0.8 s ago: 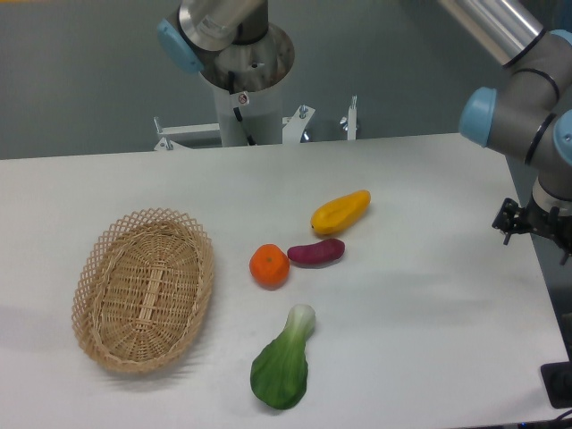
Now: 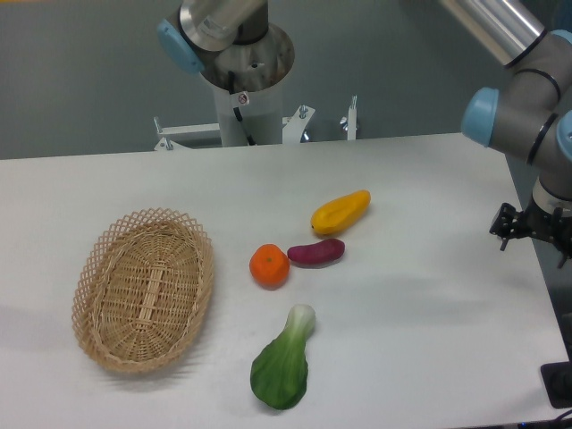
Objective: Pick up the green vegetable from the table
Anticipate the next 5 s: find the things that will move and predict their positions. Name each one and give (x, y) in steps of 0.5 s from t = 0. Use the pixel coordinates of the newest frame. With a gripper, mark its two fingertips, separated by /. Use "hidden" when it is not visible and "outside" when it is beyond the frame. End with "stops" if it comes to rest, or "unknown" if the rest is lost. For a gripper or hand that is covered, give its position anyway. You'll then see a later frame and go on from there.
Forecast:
green bok choy: (283, 362) (283, 362) (283, 362) (283, 362) (283, 362) (283, 362) (283, 362) (286, 362) (334, 349) (416, 322) (455, 298)
gripper: (560, 262)/(507, 247) (536, 262)/(484, 246) (467, 288)/(416, 271) (375, 322)/(327, 305) (330, 338)/(283, 320) (319, 339)/(273, 321) (316, 342)/(273, 327) (295, 338)/(295, 338) (328, 327)/(328, 327) (429, 293)/(429, 293) (472, 270)/(472, 270)

